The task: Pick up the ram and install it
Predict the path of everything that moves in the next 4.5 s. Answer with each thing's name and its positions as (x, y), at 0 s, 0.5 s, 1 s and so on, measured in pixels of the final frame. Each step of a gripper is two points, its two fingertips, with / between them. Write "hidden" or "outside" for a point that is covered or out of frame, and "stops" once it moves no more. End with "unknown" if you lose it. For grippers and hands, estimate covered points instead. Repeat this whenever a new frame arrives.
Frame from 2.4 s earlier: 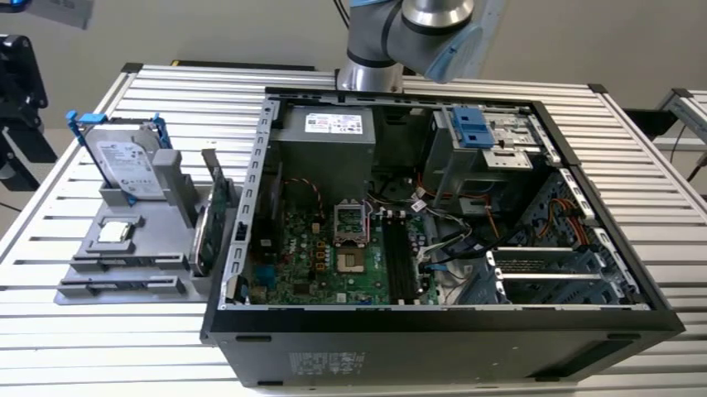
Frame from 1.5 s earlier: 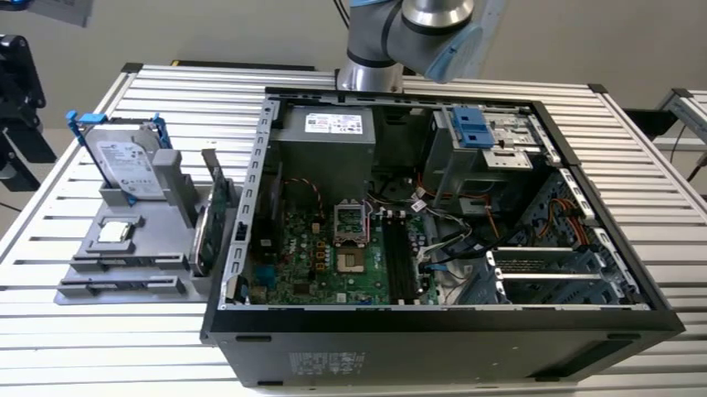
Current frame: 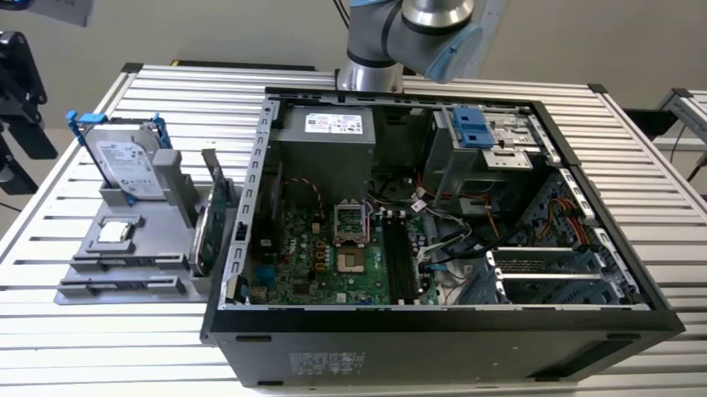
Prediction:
gripper: (46, 131)/(4, 200) (51, 132)/(5, 201) (58, 135)/(14, 204) (58, 135)/(14, 204) (58, 136)/(13, 205) (56, 138)/(11, 207) (57, 141)/(14, 210) stops

